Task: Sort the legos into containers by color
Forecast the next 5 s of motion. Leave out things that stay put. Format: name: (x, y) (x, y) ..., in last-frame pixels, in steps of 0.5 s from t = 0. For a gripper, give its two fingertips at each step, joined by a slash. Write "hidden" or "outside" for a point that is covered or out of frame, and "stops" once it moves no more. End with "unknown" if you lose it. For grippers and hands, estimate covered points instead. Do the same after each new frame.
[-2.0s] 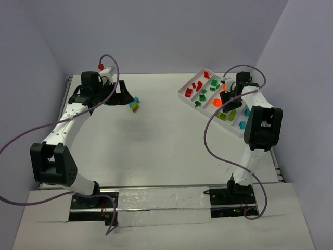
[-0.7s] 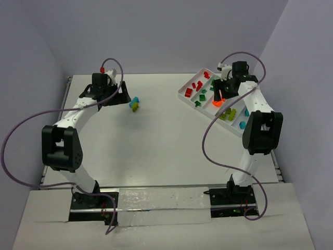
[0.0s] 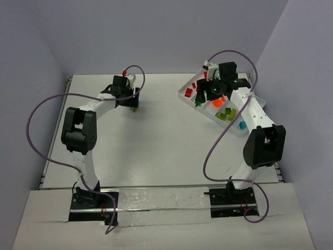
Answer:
long cyan lego brick: hidden (134, 102) (132, 103) (137, 98) (148, 91) (149, 93) (150, 95) hidden hidden (141, 99) (142, 99)
lime green lego brick: (135, 107) (135, 107) (135, 107) (141, 101) (152, 94) (155, 96) (161, 98) (214, 100) (226, 101) (231, 101) (232, 102)
robot's left gripper: (126, 103)/(138, 105) (132, 99)/(140, 100) (134, 100)/(137, 101) (138, 89)/(142, 88) (149, 82)/(154, 82) (151, 82)/(156, 82) (151, 84)/(155, 84) (130, 89)/(135, 89) (139, 91)/(143, 92) stops
robot's right gripper: (196, 100)/(206, 97) (195, 105)/(206, 102) (195, 106)/(205, 103) (175, 104)/(184, 101) (154, 93)/(162, 94) (152, 94)/(158, 95) (155, 97)/(158, 97) (210, 96)/(215, 98) (233, 108)/(239, 108) (232, 101)/(238, 102) (228, 101)/(236, 102)

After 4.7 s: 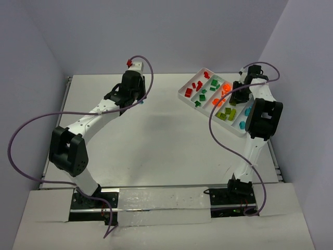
long cyan lego brick: (141, 99) (143, 98) (144, 95) (144, 93) (142, 93) (140, 91) (139, 89) (160, 88) (216, 90) (234, 110) (245, 122)
robot's left gripper: (141, 91)/(145, 91) (142, 90)/(147, 90) (146, 85)/(149, 84) (144, 85)/(147, 83) (139, 86)/(142, 83) (137, 83)/(139, 81) (139, 82)/(141, 80) (134, 86)/(143, 75) (120, 86)/(134, 81) (119, 95)/(135, 94) (119, 95)/(134, 94)
robot's right gripper: (230, 102)/(235, 103) (226, 101)/(235, 103) (188, 83)/(200, 81) (145, 98)/(157, 97) (133, 91)/(146, 91) (131, 88)/(142, 88) (134, 90)/(143, 90) (141, 92)/(146, 92) (216, 95)/(222, 97) (241, 117)/(247, 118) (243, 121)/(249, 123)

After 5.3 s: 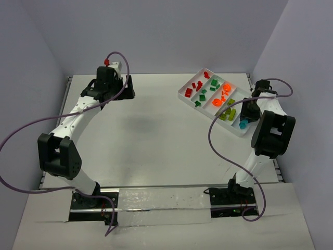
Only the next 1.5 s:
robot's left gripper: (118, 95)/(134, 94) (116, 94)/(131, 92) (107, 100)/(122, 101) (103, 104)/(120, 107)
robot's right gripper: (241, 121)/(248, 122) (234, 114)/(248, 118) (205, 96)/(222, 92) (200, 113)/(216, 108)

